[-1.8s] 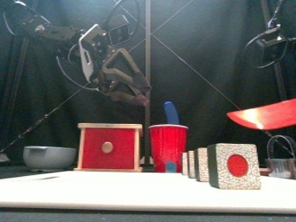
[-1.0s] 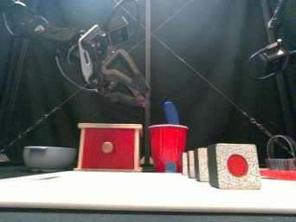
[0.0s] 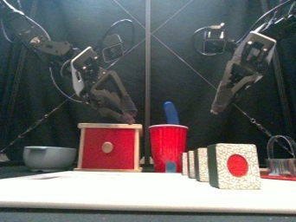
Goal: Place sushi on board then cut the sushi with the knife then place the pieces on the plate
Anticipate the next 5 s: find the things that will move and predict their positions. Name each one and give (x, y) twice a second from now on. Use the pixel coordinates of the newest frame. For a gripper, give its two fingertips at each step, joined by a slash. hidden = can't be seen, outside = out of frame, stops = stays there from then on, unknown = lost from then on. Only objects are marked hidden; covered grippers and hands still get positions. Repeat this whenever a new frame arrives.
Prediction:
sushi piece with green centre: (192, 164) (192, 164) (192, 159) (194, 141) hidden hidden hidden hidden hidden hidden hidden
sushi piece with red centre: (200, 164) (200, 164) (200, 164) (200, 164) (200, 164) (200, 164) (200, 164) (200, 164) (199, 164) (201, 150) (216, 139)
robot's left gripper: (126, 113)/(126, 101) (123, 116)/(122, 105) (123, 117)/(122, 106) (122, 118)/(121, 108) (122, 119)/(121, 108) (122, 119)/(121, 108) (122, 119)/(121, 108) (122, 120)/(120, 109) (121, 121)/(119, 110) stops
robot's right gripper: (218, 94)/(214, 106) (201, 126)/(197, 133) (193, 149)/(190, 152) (198, 126)/(198, 130) (205, 138)/(210, 140) (209, 149)/(216, 150) (209, 111)/(211, 121) (204, 98)/(199, 115) (203, 132)/(197, 142) (198, 145)/(196, 150) (216, 122)/(218, 126)

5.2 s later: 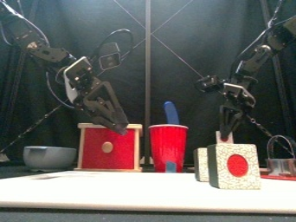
sushi piece with green centre: (211, 165) (211, 165) (211, 165) (211, 165) (211, 165) (211, 165) (214, 147) (226, 137) (249, 152) (254, 164) (254, 164)
robot's right gripper: (221, 130)/(225, 133) (225, 151)/(231, 152) (220, 140)/(226, 143) (213, 108)/(210, 121) (213, 105)/(206, 122) (214, 131)/(206, 143) (211, 138)/(206, 144) (226, 122)/(229, 127) (248, 141)/(253, 144) (248, 152)/(256, 155) (227, 123)/(232, 131)

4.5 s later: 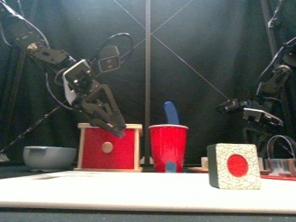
sushi piece with red centre: (234, 166) (234, 166) (234, 166) (234, 166) (237, 166) (244, 167) (250, 174) (250, 171) (247, 147) (239, 135) (240, 146)
robot's right gripper: (248, 152)/(256, 155) (227, 123)/(232, 131) (235, 91)/(225, 111) (231, 100)/(218, 123) (230, 110)/(214, 133) (238, 121)/(221, 141) (247, 139)/(226, 155) (246, 142)/(226, 156) (234, 115)/(225, 128) (225, 113)/(232, 120) (235, 145)/(243, 146)

